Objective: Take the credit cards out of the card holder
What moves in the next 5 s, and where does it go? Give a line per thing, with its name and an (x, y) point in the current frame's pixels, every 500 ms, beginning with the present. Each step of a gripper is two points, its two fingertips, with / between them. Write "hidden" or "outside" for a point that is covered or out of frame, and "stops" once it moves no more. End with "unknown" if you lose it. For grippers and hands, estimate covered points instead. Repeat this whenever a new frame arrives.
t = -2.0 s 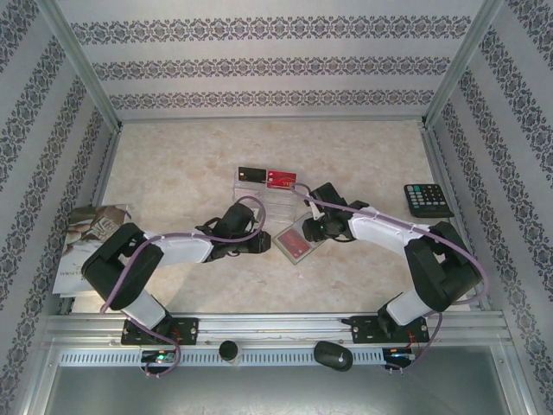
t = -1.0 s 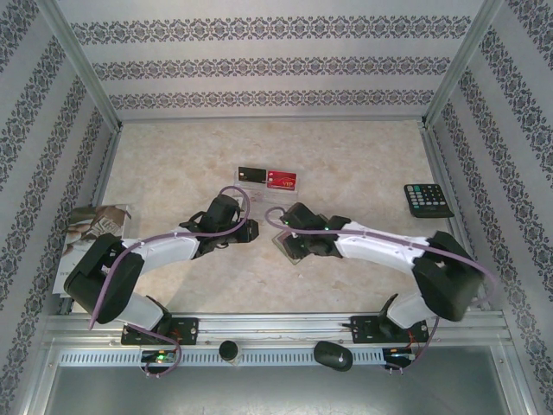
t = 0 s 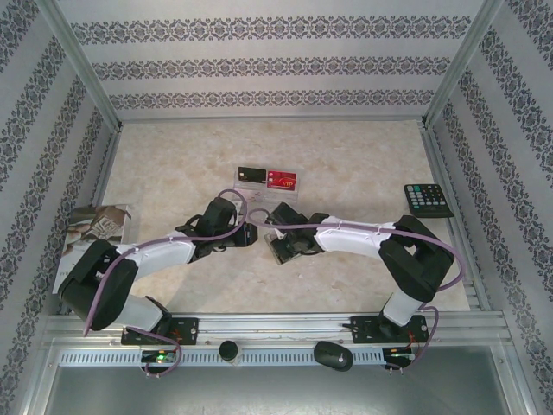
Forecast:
robot's left gripper: (250, 233)/(256, 233) (255, 240)/(260, 241) (269, 237)/(274, 238) (275, 241)/(279, 242) (277, 241)/(281, 241) (277, 241)/(282, 242) (281, 245)/(286, 247) (301, 244)/(306, 246) (296, 239)/(302, 242) (264, 242)/(271, 243) (273, 237)/(278, 238)
robot's right gripper: (281, 249)/(281, 249) (289, 242)/(289, 242) (285, 238)/(285, 238) (288, 241)/(288, 241) (317, 232)/(323, 233) (295, 218)/(300, 219) (322, 228)/(327, 229) (334, 230)/(339, 232) (326, 234)/(332, 236) (288, 235)/(291, 236) (295, 237)/(298, 238)

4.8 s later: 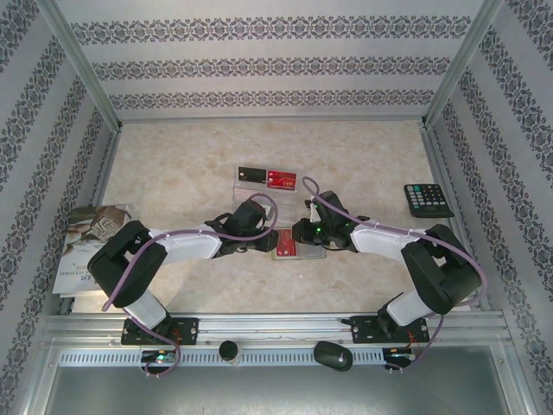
red VIP credit card: (286, 243) (288, 243) (289, 243) (289, 243) (289, 243) (289, 243) (292, 242) (295, 241) (296, 241) (299, 241) (303, 240)
robot's right gripper: (292, 235)/(296, 235) (295, 237)/(298, 238) (296, 241)/(299, 241) (299, 239)/(301, 240) (298, 240)/(301, 241) (294, 240)/(298, 241) (298, 240)/(298, 240) (305, 237)/(305, 237) (301, 239)/(306, 241) (299, 239)/(304, 241) (300, 238)/(300, 238)

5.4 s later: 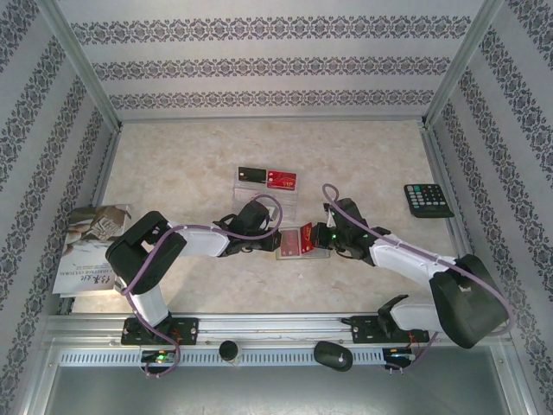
red VIP credit card: (307, 239) (306, 240) (306, 231) (303, 211) (288, 197) (282, 192) (279, 192) (275, 191) (277, 186) (280, 180) (282, 177)
robot's left gripper: (278, 241)/(279, 241) (278, 241)/(280, 241) (276, 241)/(281, 242) (268, 217)/(273, 218) (276, 200)/(279, 203) (267, 196)/(268, 198) (268, 197)/(269, 198) (270, 195)/(270, 195) (273, 178)/(273, 178) (276, 178)/(276, 178) (281, 174)/(281, 175)
robot's right gripper: (311, 236)/(312, 236) (306, 238)/(307, 238) (309, 234)/(309, 234) (303, 212)/(303, 212) (289, 197)/(290, 197) (289, 194)/(290, 194) (278, 197)/(278, 197) (276, 197)/(277, 196) (313, 205)/(317, 204) (327, 216)/(331, 217) (329, 217)/(334, 219)

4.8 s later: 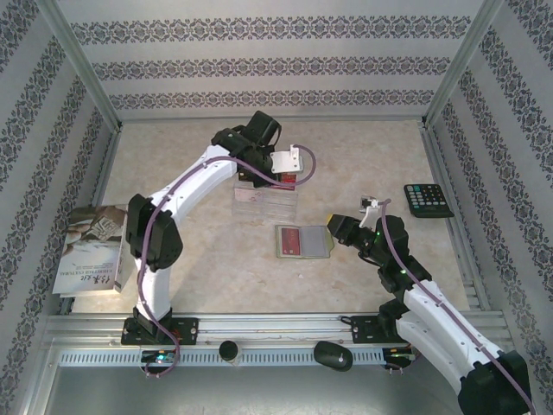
robot's left gripper: (279, 177)/(279, 177) (282, 174)/(282, 174) (283, 177)/(283, 177) (281, 179)/(281, 179) (280, 181)/(280, 182) (279, 176)/(279, 179) (280, 169)/(280, 176) (281, 162)/(282, 171) (282, 142)/(286, 155) (247, 184)/(259, 191) (230, 215)/(242, 218)
robot's right gripper: (328, 216)/(332, 218) (330, 218)/(335, 220) (331, 218)/(335, 220) (331, 218)/(335, 220) (331, 218)/(336, 220) (330, 219)/(335, 221) (330, 219)/(335, 221) (330, 219)/(335, 221) (328, 220)/(334, 222) (284, 240)/(292, 237) (283, 248)/(292, 243)

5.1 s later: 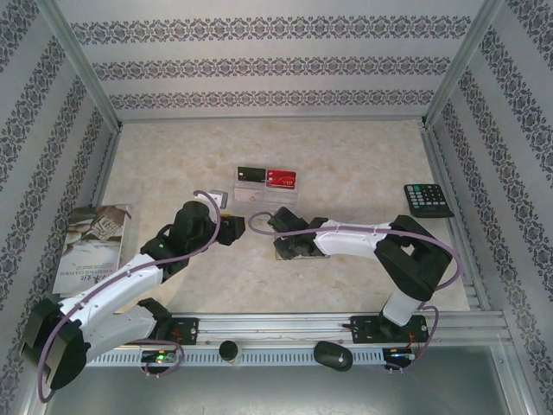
robot's left gripper: (231, 217)/(243, 220) (246, 230)/(255, 232) (266, 245)/(270, 246) (279, 244)/(279, 244) (275, 246)/(275, 246) (276, 253)/(276, 253) (278, 253)/(278, 253) (277, 254)/(277, 254) (282, 249)/(282, 249) (300, 250)/(300, 250) (297, 255)/(297, 255)
robot's right gripper: (283, 247)/(291, 242) (285, 243)/(285, 243) (281, 241)/(281, 241) (284, 245)/(284, 245) (284, 243)/(284, 243) (286, 244)/(286, 244) (308, 235)/(316, 235) (296, 230)/(302, 230) (308, 237)/(314, 237) (321, 236)/(327, 237) (319, 238)/(325, 239)

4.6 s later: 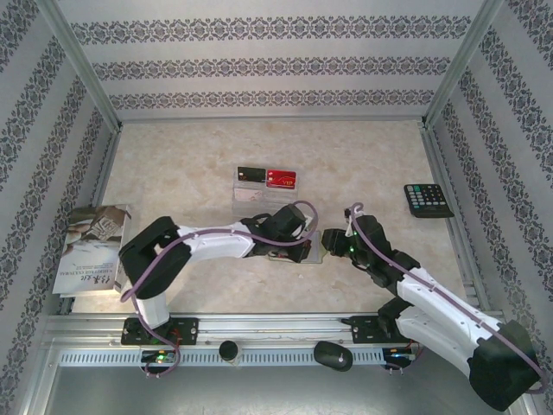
red VIP credit card: (283, 245) (283, 245) (283, 245) (284, 244) (284, 244) (284, 245) (284, 246) (285, 245) (289, 245) (294, 245) (294, 245)
robot's left gripper: (306, 252)/(306, 252) (291, 250)/(291, 250) (277, 246)/(277, 246) (268, 249)/(268, 249) (280, 239)/(281, 239) (276, 248)/(276, 248) (277, 248)/(277, 248) (277, 248)/(277, 248) (278, 248)/(278, 248) (278, 249)/(278, 249) (278, 242)/(282, 243)
robot's right gripper: (324, 234)/(330, 235) (312, 240)/(318, 240) (296, 248)/(301, 248) (297, 241)/(304, 241) (287, 235)/(293, 235) (288, 238)/(293, 239) (291, 239)/(296, 239) (291, 239)/(295, 240) (294, 238)/(294, 238) (302, 237)/(302, 237) (300, 238)/(301, 238)

